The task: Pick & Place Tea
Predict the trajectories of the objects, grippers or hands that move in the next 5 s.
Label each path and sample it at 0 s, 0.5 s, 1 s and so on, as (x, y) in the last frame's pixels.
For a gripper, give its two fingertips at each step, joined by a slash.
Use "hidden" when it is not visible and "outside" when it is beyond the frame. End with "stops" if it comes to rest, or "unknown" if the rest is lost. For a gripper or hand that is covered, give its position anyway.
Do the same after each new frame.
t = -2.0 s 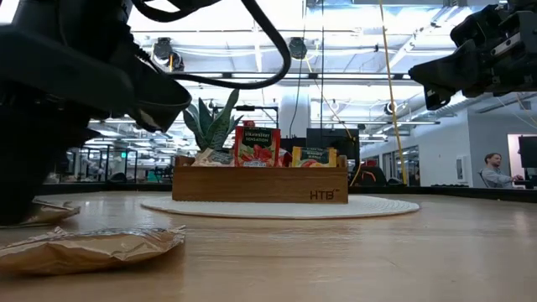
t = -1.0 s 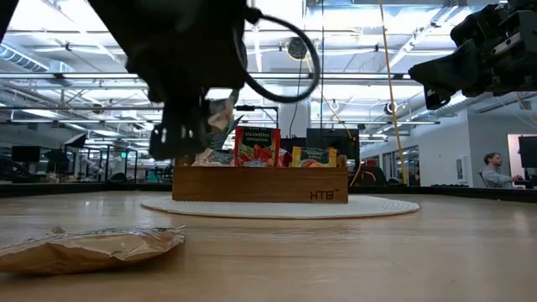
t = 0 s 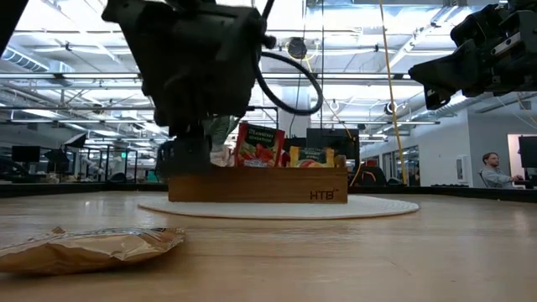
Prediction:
beige tea packet: (87, 251) (87, 251) (87, 251) (87, 251) (87, 251) (87, 251) (87, 251) (87, 251) (87, 250) (86, 254) (118, 142)
robot's left gripper: (197, 152)/(196, 171) (195, 99)/(200, 114) (212, 134)/(211, 135) (198, 190)/(198, 190) (200, 168)/(200, 168) (200, 105)/(199, 104) (120, 51)/outside (98, 178)/(17, 174) (114, 228)/(77, 247) (76, 268)/(35, 297) (48, 286)/(45, 289)

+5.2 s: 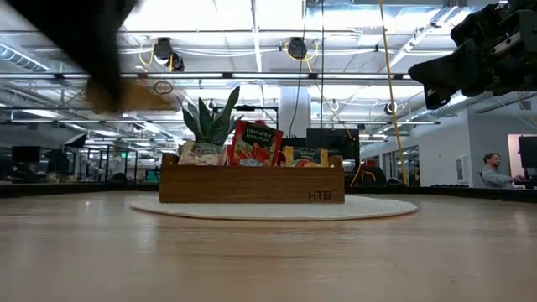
beige tea packet: (131, 96) (204, 91) (203, 141) (202, 154) (199, 157) stops
robot's left gripper: (111, 126)/(110, 126) (204, 96)/(204, 97) (203, 150)/(203, 151) (197, 164)/(199, 174) (193, 148)/(197, 167) (192, 124)/(197, 140) (191, 112)/(195, 127) outside (157, 32)/(146, 16) (134, 42)/(122, 29) (139, 85)/(133, 76)

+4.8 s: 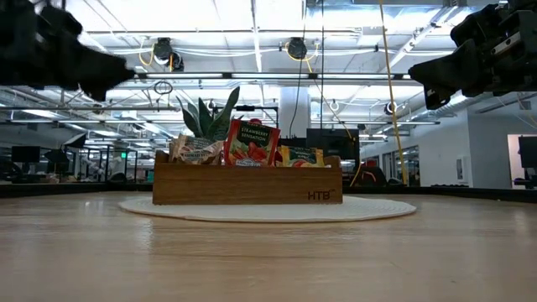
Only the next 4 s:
robot's left gripper: (136, 70)/(126, 60) (140, 85)/(133, 76) stops

